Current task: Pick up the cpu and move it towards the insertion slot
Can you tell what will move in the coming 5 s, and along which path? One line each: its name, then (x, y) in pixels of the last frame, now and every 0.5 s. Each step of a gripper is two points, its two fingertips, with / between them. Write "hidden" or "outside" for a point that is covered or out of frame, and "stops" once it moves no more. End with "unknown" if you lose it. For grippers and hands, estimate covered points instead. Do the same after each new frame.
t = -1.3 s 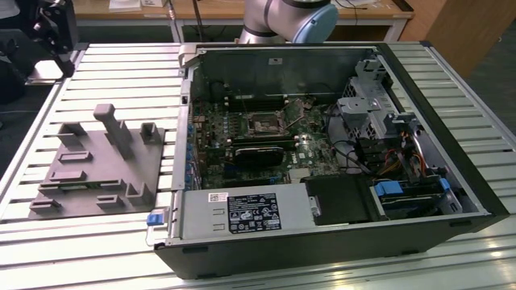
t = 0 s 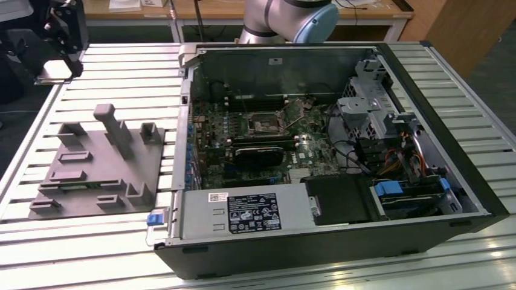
silver square CPU: (55, 71) (59, 71) (64, 70) (69, 70) (73, 70) (78, 70) (84, 69) (90, 69) (96, 68) (102, 68) (107, 67)
gripper: (77, 75)/(43, 76) (81, 75)/(48, 76) (86, 75)/(52, 76) (90, 75)/(57, 75) (94, 75)/(61, 75) (98, 75)/(65, 75) (104, 74)/(71, 75) (110, 74)/(77, 74) (116, 73)/(83, 74) (121, 73)/(89, 73) (126, 72)/(94, 73)

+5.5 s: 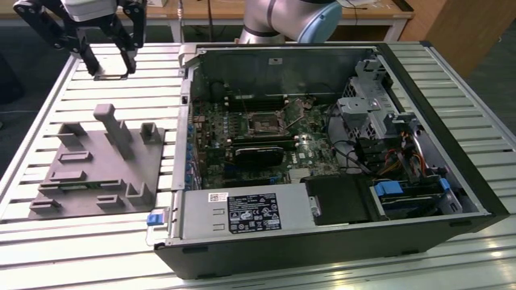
silver square CPU: (112, 67) (117, 67) (122, 66) (128, 66) (133, 66) (138, 66) (143, 65) (147, 65) (152, 65) (157, 65) (161, 65)
gripper: (131, 72)/(99, 73) (136, 72)/(104, 72) (142, 72)/(110, 72) (147, 72)/(115, 72) (152, 71)/(120, 72) (156, 71)/(125, 72) (161, 71)/(129, 72) (165, 71)/(134, 72) (170, 71)/(138, 71) (174, 71)/(143, 71) (179, 71)/(148, 71)

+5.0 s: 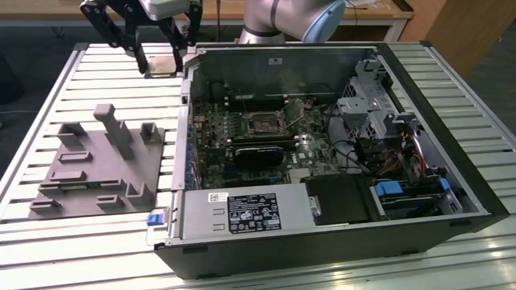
silver square CPU: (161, 65) (166, 65) (172, 65) (178, 64) (184, 63) (190, 62) (195, 61) (200, 60) (206, 59) (211, 59) (216, 57)
gripper: (179, 71)/(148, 71) (183, 71)/(153, 71) (189, 70)/(158, 71) (195, 69)/(165, 70) (202, 69)/(171, 69) (207, 68)/(177, 68) (213, 67)/(183, 68) (218, 67)/(188, 67) (222, 66)/(193, 66) (227, 65)/(198, 65) (231, 63)/(202, 63)

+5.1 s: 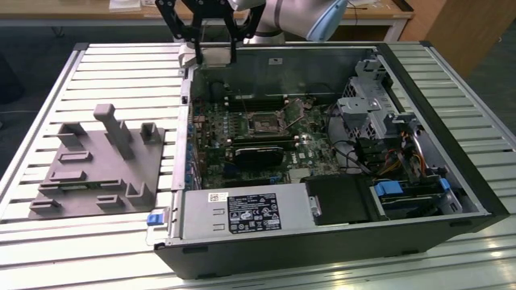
silver square CPU: (217, 57) (221, 56) (226, 55) (231, 53) (236, 52) (242, 51) (250, 50) (258, 50) (266, 49) (275, 48) (279, 47)
gripper: (232, 62)/(203, 63) (236, 61)/(208, 61) (242, 60)/(214, 60) (247, 59)/(219, 59) (251, 57)/(223, 57) (257, 56)/(230, 56) (264, 55)/(236, 55) (273, 54)/(246, 55) (281, 53)/(255, 54) (289, 52)/(263, 53) (294, 52)/(268, 52)

